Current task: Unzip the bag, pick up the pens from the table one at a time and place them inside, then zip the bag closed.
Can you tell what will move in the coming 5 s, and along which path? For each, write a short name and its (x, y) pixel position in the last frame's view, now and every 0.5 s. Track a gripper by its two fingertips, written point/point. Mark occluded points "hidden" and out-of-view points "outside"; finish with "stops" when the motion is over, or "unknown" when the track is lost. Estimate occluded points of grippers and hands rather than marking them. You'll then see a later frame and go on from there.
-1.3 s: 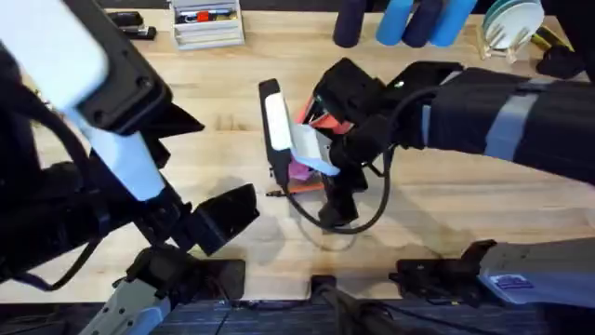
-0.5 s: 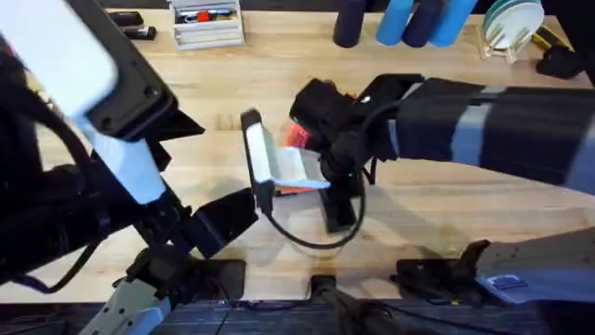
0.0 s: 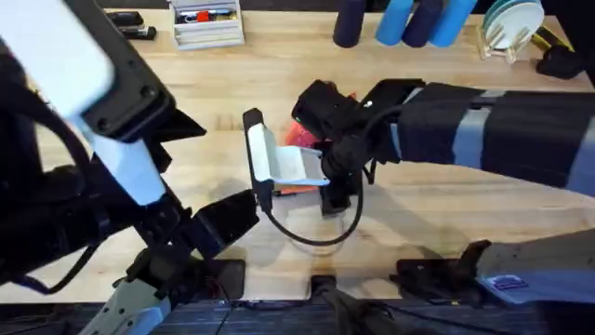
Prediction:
orange pen: (298, 190) (311, 184) (323, 177) (336, 171) hidden (362, 142) (354, 97) (347, 90) (341, 98) (338, 102) hidden
robot's right gripper: (323, 201)/(318, 181) (322, 189)/(322, 189) (334, 194)/(334, 193) (360, 171)/(360, 171) (378, 154)/(378, 154) (386, 146)/(386, 145) (374, 101)/(374, 101) (367, 89)/(367, 89) (363, 102)/(363, 101) (356, 98)/(356, 98) (338, 101)/(338, 101)

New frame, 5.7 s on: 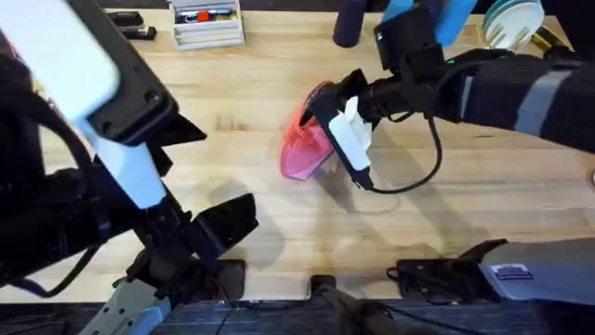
robot's left gripper: (208, 137)/(251, 190) (208, 137)/(251, 190) (208, 137)/(251, 190) (207, 112)/(255, 166) (220, 100)/(264, 153) (239, 102)/(277, 148) (251, 121)/(285, 167) (267, 138)/(293, 186) stops
robot's right gripper: (317, 116)/(317, 116) (327, 140)/(306, 107) (329, 141)/(309, 103) (333, 132)/(320, 86) (340, 138)/(333, 90) (337, 133)/(342, 85) (332, 130)/(347, 89) (326, 125)/(352, 95) (311, 138)/(343, 115) (311, 136)/(345, 116) (311, 114)/(350, 97)

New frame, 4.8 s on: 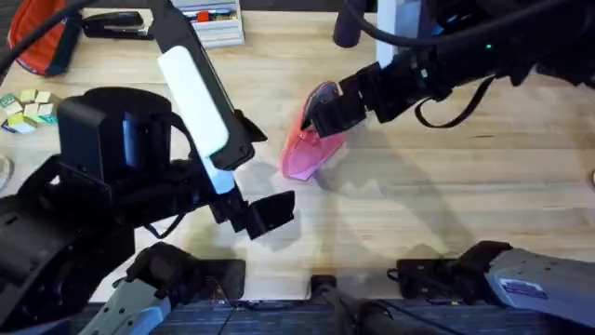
robot's right gripper: (315, 122)/(353, 102) (303, 133)/(340, 114) (296, 144)/(332, 122) (290, 146)/(326, 127) (294, 146)/(316, 134) (296, 144)/(308, 138) (306, 134)/(313, 130) (310, 133)/(310, 133) (314, 117)/(314, 117) (315, 116)/(315, 116) (317, 108)/(317, 108)

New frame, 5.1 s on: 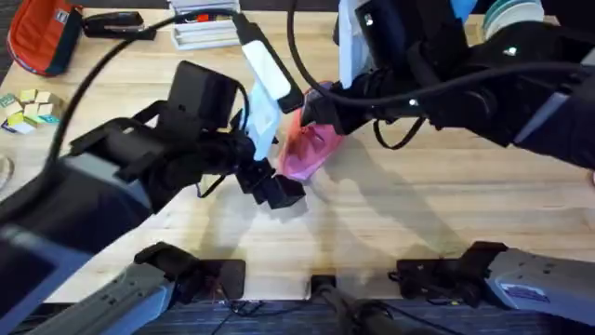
robot's left gripper: (279, 142)/(301, 180) (284, 148)/(304, 185) (276, 148)/(299, 188) (262, 151)/(288, 197) stops
robot's right gripper: (318, 105)/(318, 105) (318, 105)/(318, 105) (314, 107)/(323, 103) (313, 117)/(327, 109) (302, 142)/(339, 118) (302, 145)/(339, 122) (296, 146)/(332, 125) (291, 145)/(325, 126) (292, 143)/(308, 134) (298, 143)/(303, 140) (301, 141)/(302, 141)

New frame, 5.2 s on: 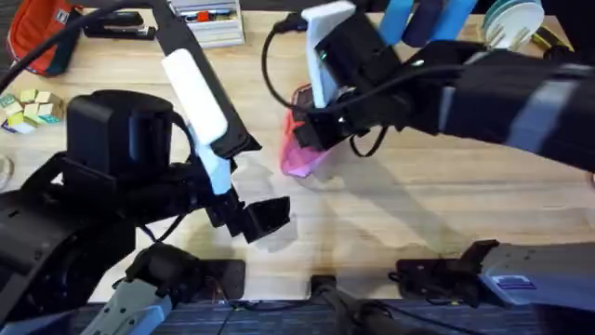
robot's left gripper: (262, 149)/(289, 194) (258, 147)/(285, 192) (264, 145)/(289, 187) (274, 133)/(298, 172) (290, 137)/(308, 169) (297, 148)/(297, 148) stops
robot's right gripper: (304, 135)/(304, 135) (311, 111)/(311, 111) (311, 111)/(311, 111) (311, 111)/(311, 111) (311, 111)/(311, 111) (311, 111)/(311, 111) (331, 98)/(331, 98) (367, 85)/(367, 85) (389, 71)/(389, 71) (395, 83)/(395, 83) (377, 80)/(412, 75)

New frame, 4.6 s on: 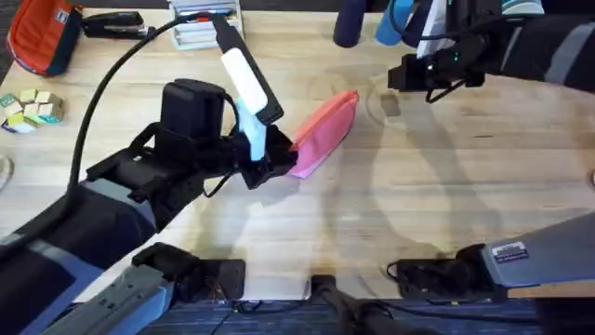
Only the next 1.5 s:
robot's left gripper: (297, 149)/(297, 150) (297, 149)/(297, 149) (297, 148)/(298, 151) (287, 130)/(309, 168)
robot's right gripper: (395, 83)/(395, 83) (372, 83)/(411, 76) (370, 82)/(414, 68) (371, 82)/(414, 68)

